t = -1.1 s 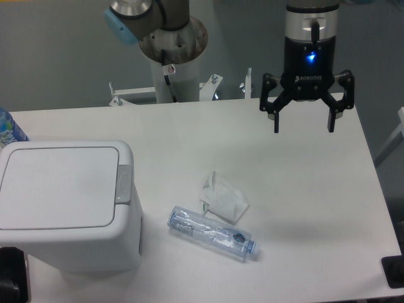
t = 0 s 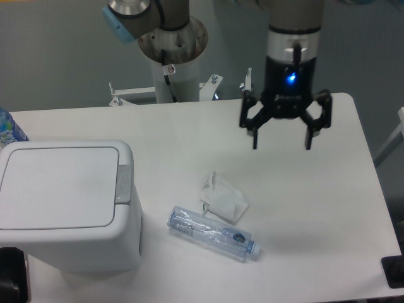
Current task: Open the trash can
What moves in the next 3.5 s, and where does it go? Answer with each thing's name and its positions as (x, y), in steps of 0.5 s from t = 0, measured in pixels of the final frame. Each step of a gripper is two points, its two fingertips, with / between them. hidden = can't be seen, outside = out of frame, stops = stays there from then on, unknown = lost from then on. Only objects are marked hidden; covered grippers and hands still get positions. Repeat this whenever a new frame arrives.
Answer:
white trash can lid: (59, 187) (59, 187) (59, 187) (59, 187) (59, 187) (50, 183) (15, 170) (9, 178)
gripper: (306, 148)/(257, 148) (255, 170)/(207, 169) (207, 179)/(159, 174) (191, 184)/(143, 179) (182, 190)/(134, 184) (176, 196)/(129, 191) (176, 196)/(130, 191) (188, 199)/(137, 192)

